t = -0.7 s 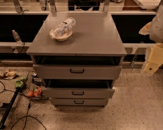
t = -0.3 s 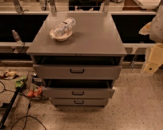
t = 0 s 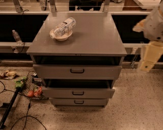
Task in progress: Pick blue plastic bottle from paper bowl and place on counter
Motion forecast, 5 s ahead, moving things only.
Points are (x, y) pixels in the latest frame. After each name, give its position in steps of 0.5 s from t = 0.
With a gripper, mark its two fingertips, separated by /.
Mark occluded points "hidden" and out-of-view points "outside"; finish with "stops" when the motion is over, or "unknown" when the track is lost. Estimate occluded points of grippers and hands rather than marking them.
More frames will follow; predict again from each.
robot gripper with yellow fingers: (133, 29)/(141, 72) (104, 22)/(126, 66) (90, 15)/(116, 55) (85, 7)/(110, 41) (79, 0)/(103, 27) (77, 0)/(99, 25) (75, 0)/(97, 25) (66, 0)/(88, 23) (58, 2)/(82, 23) (53, 5)/(79, 25) (56, 10)/(78, 25)

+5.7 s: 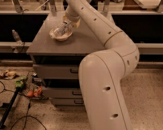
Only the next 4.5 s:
clear plastic bottle with blue label: (63, 28) (69, 23) (76, 18) (84, 16) (88, 20) (88, 26) (86, 31) (87, 34) stops
robot gripper with yellow fingers: (64, 20)/(76, 28) (72, 15)/(83, 24) (80, 9)/(89, 21) (90, 7)/(97, 21) (94, 12)/(102, 25) (92, 17)/(102, 29) (88, 22)/(99, 32) (84, 20)/(103, 35) (90, 10)/(109, 30) (99, 1)/(114, 23)

